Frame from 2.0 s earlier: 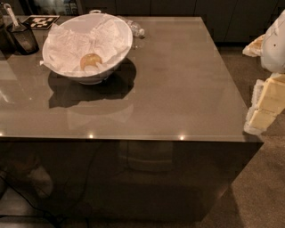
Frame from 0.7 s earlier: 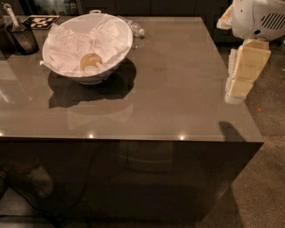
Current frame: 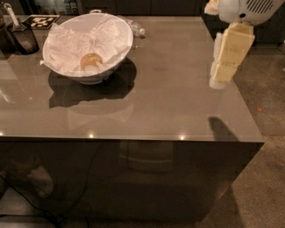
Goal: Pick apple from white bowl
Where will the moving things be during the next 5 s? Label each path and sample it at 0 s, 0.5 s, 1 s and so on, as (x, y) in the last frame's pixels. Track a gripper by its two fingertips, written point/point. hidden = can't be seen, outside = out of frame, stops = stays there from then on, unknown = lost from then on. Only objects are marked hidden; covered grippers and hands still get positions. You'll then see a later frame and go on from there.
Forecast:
robot gripper: (217, 86)/(206, 11) (187, 55)/(178, 3) (167, 38)/(159, 0) (159, 31)/(151, 0) (149, 23)/(138, 0) (137, 17)/(124, 0) (129, 18)/(113, 0) (125, 22)/(107, 0) (121, 25)/(100, 0) (116, 28)/(94, 0) (116, 30)/(92, 0)

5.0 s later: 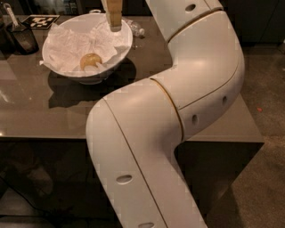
robot gripper: (116, 30)/(92, 0) (118, 32)/(91, 0) (119, 34)/(92, 0) (117, 32)/(91, 0) (114, 34)/(89, 0) (111, 38)/(86, 0) (109, 42)/(83, 0) (107, 45)/(81, 2) (106, 48)/(79, 5) (106, 50)/(80, 8) (107, 49)/(81, 7)

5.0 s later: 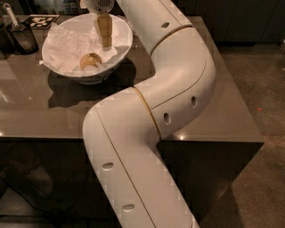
robot gripper: (107, 49)/(81, 7) (103, 48)/(82, 12) (105, 49)/(81, 10) (107, 52)/(79, 6) (106, 57)/(79, 13) (105, 62)/(79, 21) (104, 66)/(79, 28) (103, 68)/(80, 35) (102, 69)/(82, 41) stops

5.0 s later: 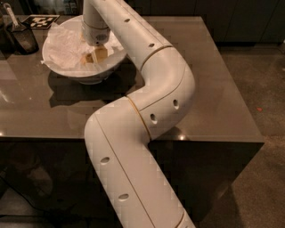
white paper liner: (84, 46) (84, 46) (84, 47) (84, 47) (83, 46) (84, 46) (83, 44) (86, 45) (88, 45) stops
robot gripper: (102, 71)/(82, 42) (102, 71)/(83, 42) (102, 71)/(84, 45) (101, 70)/(86, 48) (99, 70)/(87, 52) (99, 70)/(90, 53) (96, 69)/(89, 53) (98, 68)/(90, 53) (98, 67)/(90, 53) stops

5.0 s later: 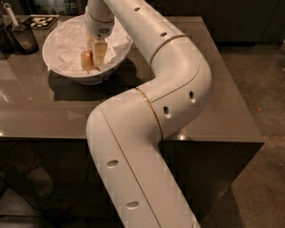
red-yellow apple: (91, 61) (90, 60) (90, 62) (93, 66) (94, 66) (93, 66) (91, 65) (88, 61) (88, 61) (87, 59) (84, 51)
white paper liner: (90, 46) (90, 44) (89, 44) (88, 44) (88, 44) (88, 44) (86, 41) (84, 39) (84, 39) (84, 40) (85, 44)
robot gripper: (98, 65)/(90, 53) (98, 64)/(90, 47) (103, 69)/(86, 29) (103, 70)/(86, 27) (102, 72)/(85, 30) (101, 73)/(85, 34) (98, 73)/(87, 46) (94, 72)/(85, 53) (94, 72)/(85, 53) (94, 69)/(85, 51) (92, 61)/(81, 43)

